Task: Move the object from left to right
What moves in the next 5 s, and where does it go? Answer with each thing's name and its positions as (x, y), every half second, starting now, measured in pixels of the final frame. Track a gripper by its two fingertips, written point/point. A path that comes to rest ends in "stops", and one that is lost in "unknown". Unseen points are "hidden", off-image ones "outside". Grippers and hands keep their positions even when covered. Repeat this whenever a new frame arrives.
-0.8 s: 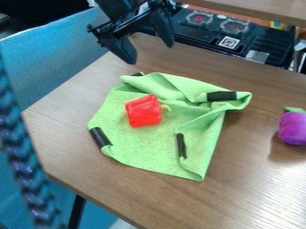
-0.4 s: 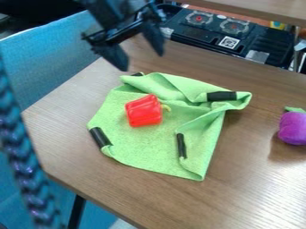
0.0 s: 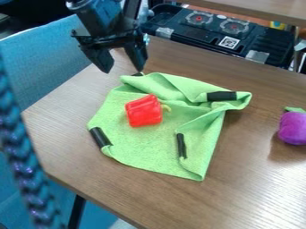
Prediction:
red bell pepper: (144, 111) (144, 111) (144, 111) (144, 111) (147, 112) (149, 107) (160, 93) (197, 106) (252, 158) (264, 189) (263, 194)
black robot gripper: (108, 72)/(141, 71) (119, 87)/(142, 79) (130, 101)/(144, 87) (141, 116)/(146, 95) (147, 121)/(148, 99) (150, 118)/(149, 96) (161, 106)/(159, 81) (198, 122)/(195, 94) (253, 177)/(250, 147) (267, 206)/(263, 175) (268, 203)/(263, 171)

